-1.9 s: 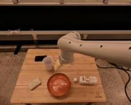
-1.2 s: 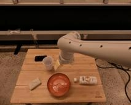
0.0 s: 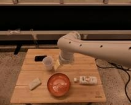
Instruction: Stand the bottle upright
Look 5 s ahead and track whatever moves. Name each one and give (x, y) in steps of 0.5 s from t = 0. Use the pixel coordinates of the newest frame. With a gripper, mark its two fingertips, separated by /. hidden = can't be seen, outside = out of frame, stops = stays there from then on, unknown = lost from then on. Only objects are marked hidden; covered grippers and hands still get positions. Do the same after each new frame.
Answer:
robot's right gripper: (56, 69)/(71, 64) (58, 70)/(72, 63) (66, 70)/(76, 60) (72, 74)/(79, 62) (79, 77)/(85, 66) (81, 82)/(87, 71) (80, 84)/(86, 73) (80, 84)/(85, 72) (81, 80)/(86, 68) (81, 79)/(86, 67) (81, 80)/(85, 68)

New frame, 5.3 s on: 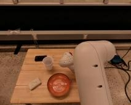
clear plastic bottle with white label: hidden hidden hidden (84, 68) (83, 68) (81, 67) (79, 65) (79, 64) (78, 63) stops
robot's right gripper: (81, 81)/(85, 69) (80, 79)/(83, 70) (81, 74)/(82, 72) (80, 68)/(81, 67) (77, 63)/(78, 62) (77, 61)/(77, 60) (75, 58)/(75, 58) (75, 57)/(75, 57) (77, 57)/(77, 56) (76, 56)/(77, 56) (76, 57)/(76, 57)

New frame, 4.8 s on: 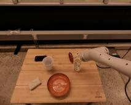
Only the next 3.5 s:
clear plastic bottle with white label: (77, 63) (77, 63) (78, 63) (80, 62) (81, 62) stops
robot's right gripper: (76, 57)/(76, 56) (76, 57)/(77, 56) (74, 60)/(81, 53) (74, 62)/(82, 52) (74, 62)/(82, 53) (76, 61)/(84, 51) (78, 59)/(87, 50) (79, 59)/(87, 50)

